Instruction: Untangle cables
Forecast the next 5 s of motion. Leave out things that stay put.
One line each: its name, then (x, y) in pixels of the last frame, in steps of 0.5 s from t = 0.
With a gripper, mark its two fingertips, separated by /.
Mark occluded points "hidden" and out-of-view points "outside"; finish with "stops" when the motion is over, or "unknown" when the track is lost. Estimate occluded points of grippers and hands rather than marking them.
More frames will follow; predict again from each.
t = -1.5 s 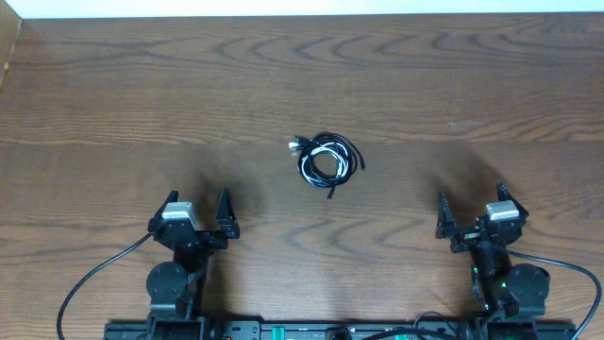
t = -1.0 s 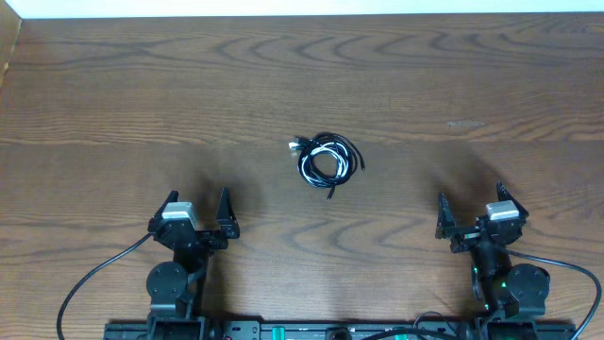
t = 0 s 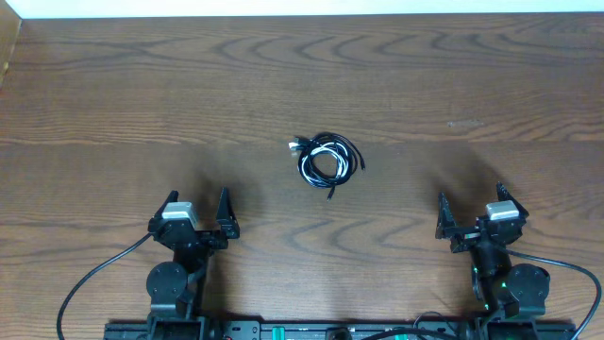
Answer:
white cable: (323, 161) (323, 161) (323, 161) (323, 161) (323, 161) (323, 161) (323, 161) (325, 163) (338, 172) (348, 173) (342, 170)
short black cable: (329, 161) (329, 161) (329, 161) (329, 161) (329, 161) (329, 161) (329, 161) (332, 163) (345, 171) (355, 172) (345, 169)
long black cable: (328, 159) (328, 159) (328, 159) (328, 159) (328, 159) (328, 159) (328, 159) (331, 160) (344, 169) (354, 170) (351, 167)
robot's left gripper: (178, 193)/(225, 191) (178, 195)/(225, 192) (183, 194)/(228, 186) (193, 206)/(238, 198) (192, 202)/(236, 194) (229, 159)/(276, 164) (262, 144)/(306, 154) (292, 157)/(329, 170) (300, 168)/(322, 176) (333, 154)/(335, 155) (337, 159)/(339, 160)
robot's right gripper: (441, 194)/(494, 186) (442, 193)/(495, 186) (448, 189)/(501, 186) (448, 186)/(499, 188) (446, 177)/(498, 174) (443, 168)/(491, 167) (442, 169)/(490, 167) (442, 169)/(490, 167) (442, 169)/(490, 167) (398, 177)/(429, 166) (374, 159)/(379, 157)

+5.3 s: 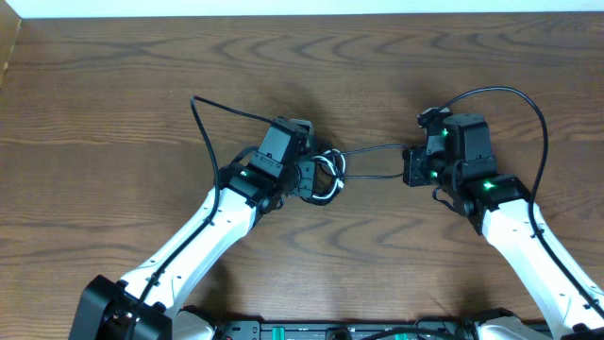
white cable: (325, 174) (356, 166) hidden (319, 140) (336, 149) (340, 167) (331, 180) (358, 178) (356, 183) (355, 186) (356, 177)
short black cable: (327, 173) (358, 167) hidden (319, 134) (338, 136) (343, 151) (334, 170) (361, 169) (363, 170) (363, 171) (373, 168)
long black cable: (342, 170) (367, 170) hidden (319, 134) (338, 137) (343, 153) (334, 171) (363, 170) (367, 167) (370, 165) (378, 161)
robot's left gripper: (303, 168)/(305, 169) (352, 147)/(354, 148) (314, 156)/(316, 157) (315, 142)/(317, 142) (309, 135)/(310, 136) (312, 141)/(343, 135) (267, 161)/(299, 163) (340, 166)/(342, 166) (349, 156)/(350, 157) (352, 158)/(353, 158) (349, 157)/(355, 159)
robot's right gripper: (408, 153)/(408, 153) (370, 158)/(400, 150) (375, 157)/(375, 157) (405, 151)/(431, 148) (409, 150)/(438, 148) (386, 169)/(415, 162) (388, 168)/(418, 160) (389, 166)/(422, 158) (381, 163)/(409, 157) (369, 157)/(393, 149) (366, 150)/(366, 150)

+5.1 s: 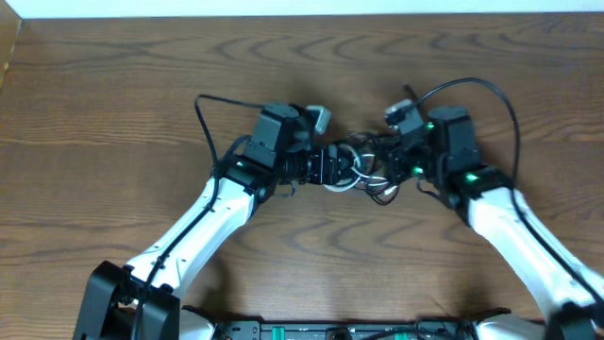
white cable: (357, 175) (398, 126) (395, 125) (380, 125) (339, 158) (341, 175) (348, 161) (398, 153) (396, 142) (377, 136) (377, 136)
short black cable: (376, 167) (404, 154) (401, 154) (374, 157) (334, 183) (334, 193) (331, 184) (286, 170) (242, 159) (215, 159) (208, 161)
long black cable: (380, 161) (404, 119) (402, 119) (393, 117) (354, 159) (356, 175) (355, 165) (412, 159) (403, 146) (377, 139) (377, 139)
robot's left gripper: (328, 156)/(353, 160) (326, 155)/(345, 158) (353, 137)/(377, 151) (363, 142)/(364, 142) (331, 139)/(332, 140) (338, 151)/(338, 152) (338, 152)/(339, 153) (247, 145)/(248, 145) (169, 105)/(170, 104) (245, 144)/(283, 143) (346, 148)/(377, 129)
robot's right gripper: (375, 146)/(375, 146) (417, 92)/(417, 92) (413, 90)/(413, 90) (423, 96)/(423, 96) (432, 123)/(466, 127) (375, 154)/(403, 143) (357, 154)/(358, 152) (476, 152)/(476, 152) (448, 114)/(451, 115) (449, 146)/(465, 151) (467, 134)/(492, 141)

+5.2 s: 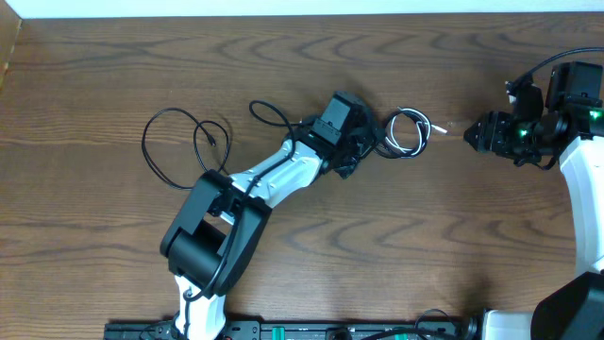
white cable: (377, 136) (377, 136) (373, 143) (357, 144) (360, 137) (351, 127) (323, 140) (293, 164) (309, 139) (311, 127) (342, 95)
short black cable: (208, 161) (208, 161) (215, 155) (226, 154) (226, 154) (213, 147) (215, 156) (240, 177) (245, 156) stops
long black cable: (377, 139) (377, 139) (370, 143) (358, 142) (362, 136) (354, 129) (341, 135) (331, 148) (337, 149) (337, 148) (337, 142)
robot's left gripper: (359, 157)/(385, 131) (359, 137)/(378, 113) (380, 132)/(382, 132) (372, 121)/(373, 121) (381, 111)/(382, 111) (331, 116)/(333, 116) (233, 105)/(234, 104) (183, 140)/(218, 125) (228, 165)/(264, 160) (229, 174)/(264, 168) (229, 174)/(264, 168)
robot's right gripper: (467, 135)/(493, 142) (465, 135)/(490, 143) (443, 135)/(471, 138) (393, 147)/(420, 141) (376, 146)/(384, 143) (410, 137)/(410, 137) (473, 146)/(473, 146) (440, 101)/(440, 101) (416, 138)/(440, 137) (343, 149)/(364, 152) (466, 1)/(466, 1)

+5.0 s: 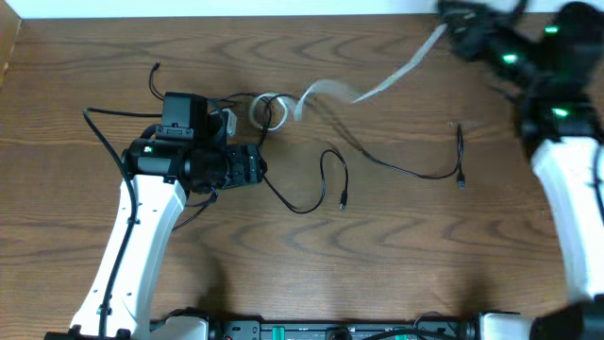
white cable: (332, 91) (423, 143) (399, 144) (396, 143) (405, 138) (538, 83) hidden (583, 109) (570, 136) (565, 139) (560, 142)
robot's left gripper: (229, 174)/(264, 168) (229, 174)/(264, 168) (229, 174)/(264, 168) (229, 174)/(264, 168) (229, 175)/(264, 170) (229, 176)/(264, 170) (229, 176)/(264, 170) (229, 176)/(264, 170) (229, 176)/(264, 170) (215, 178)/(252, 173) (194, 184)/(233, 177)
robot's right gripper: (447, 3)/(447, 3) outside (435, 128)/(464, 132) (391, 147)/(414, 151) (461, 80)/(461, 80) outside outside outside outside (379, 123)/(407, 118) (308, 122)/(333, 100)

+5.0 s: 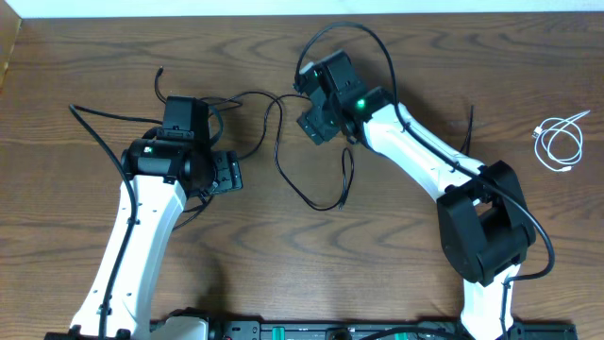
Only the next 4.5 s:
white cable: (560, 142) (567, 148) (575, 154) (582, 160) stops
short black cable: (253, 153) (300, 156) (347, 158) (394, 161) (394, 161) (397, 164) (260, 134) (249, 143) (239, 152) (230, 159)
long black cable: (339, 138) (372, 124) (406, 110) (440, 95) (440, 97) (440, 97) (438, 99) (422, 108) (407, 117) (394, 125)
robot's left gripper: (194, 184)/(233, 177) (194, 184)/(233, 176) (194, 184)/(233, 176) (276, 138)/(318, 145) (375, 151)/(410, 176) (391, 161)/(392, 162) (233, 91)/(235, 91) (209, 143)/(211, 143) stops
robot's right gripper: (306, 121)/(333, 97) (368, 35)/(368, 35) outside (563, 11)/(563, 11) (558, 28)/(558, 28) (556, 33)/(556, 33) (546, 39)/(546, 39) (387, 87)/(387, 87) (373, 108)/(399, 97) (391, 128)/(406, 123)

